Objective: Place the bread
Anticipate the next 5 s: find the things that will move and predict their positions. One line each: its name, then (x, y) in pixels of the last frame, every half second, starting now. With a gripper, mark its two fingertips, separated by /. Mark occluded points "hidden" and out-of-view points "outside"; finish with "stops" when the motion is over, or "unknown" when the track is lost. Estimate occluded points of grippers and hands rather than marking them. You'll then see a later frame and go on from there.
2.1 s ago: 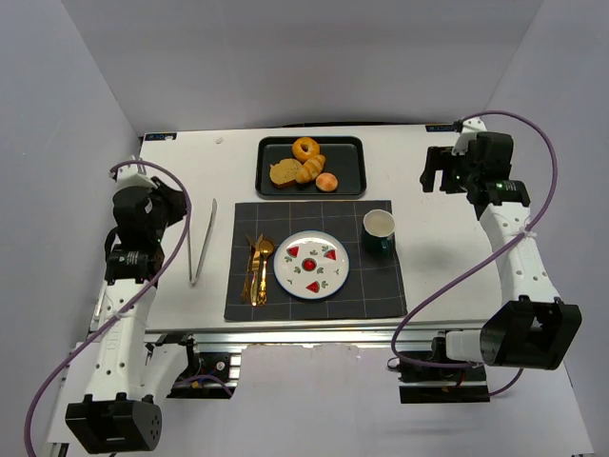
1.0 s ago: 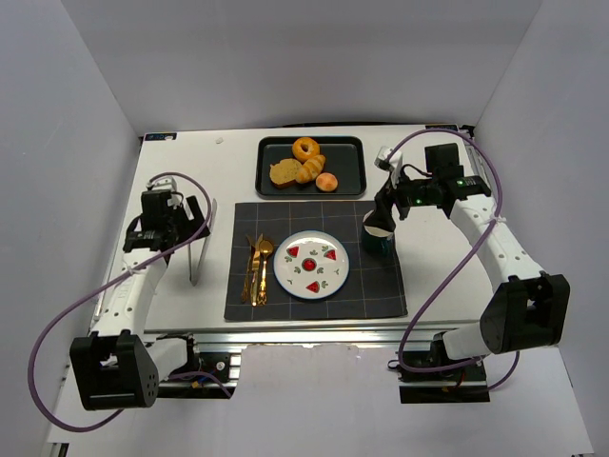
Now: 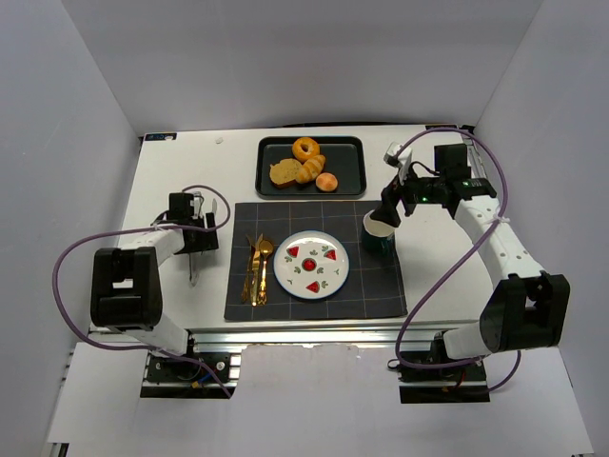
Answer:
metal tongs: (200, 240) (202, 238) (223, 192) (250, 185) (255, 185) (256, 188) (252, 182) (253, 194) (265, 238) (268, 271) (267, 270)
bread slice: (285, 172) (285, 172) (285, 172) (285, 172) (285, 172) (286, 172) (282, 166) (287, 174) (314, 210) (316, 253) (315, 260)
robot's left gripper: (189, 250)/(213, 246) (204, 244)/(206, 244) (224, 201)/(232, 198) (247, 194)/(255, 190) (252, 192)/(261, 189) (252, 195)/(262, 191) (258, 194)/(261, 193) (246, 176)/(249, 175) (266, 245)/(269, 244) (271, 279)/(274, 278) (264, 279)/(274, 277)
robot's right gripper: (371, 215)/(383, 193) (376, 213)/(390, 191) stops

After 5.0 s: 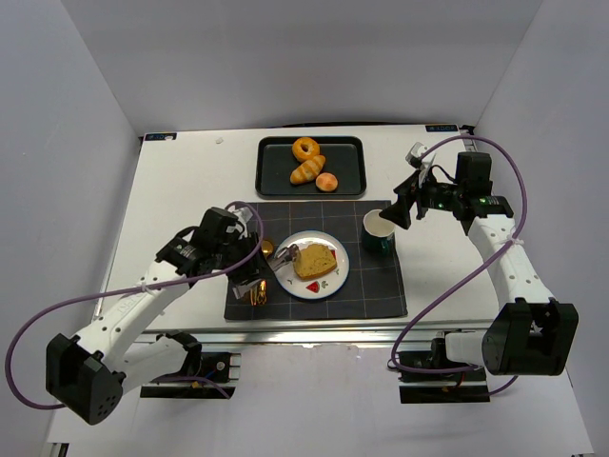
metal tongs: (266, 269) (264, 223) (271, 176) (273, 174) (274, 176) (272, 177) (272, 182) (271, 189) (267, 199) (267, 222) (268, 244)
croissant: (308, 169) (308, 169) (308, 169) (308, 169) (308, 169) (308, 169) (308, 169) (308, 170) (306, 174) (308, 198) (308, 224)
robot's left gripper: (264, 278)/(274, 275) (261, 235)/(270, 233) (271, 182)/(282, 185) (262, 175)/(273, 179) (265, 180)/(276, 182) (263, 181)/(274, 184) (265, 189)/(276, 191) (269, 193)/(274, 194) (262, 199)/(267, 199) (265, 252)/(271, 251) (264, 276)/(270, 275)

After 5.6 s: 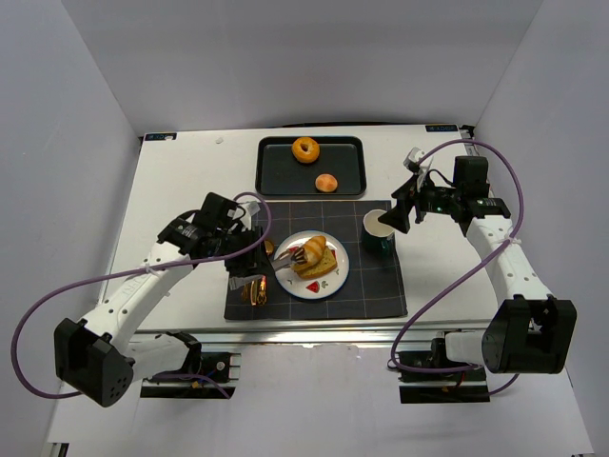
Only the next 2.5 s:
metal tongs: (269, 268) (265, 260) (261, 250) (242, 241) (217, 233) (201, 228)
robot's left gripper: (263, 275)/(275, 273) (257, 269)/(272, 268) (254, 260)/(268, 259) (232, 222)/(234, 221) (197, 225)/(200, 225) (182, 233)/(210, 232)

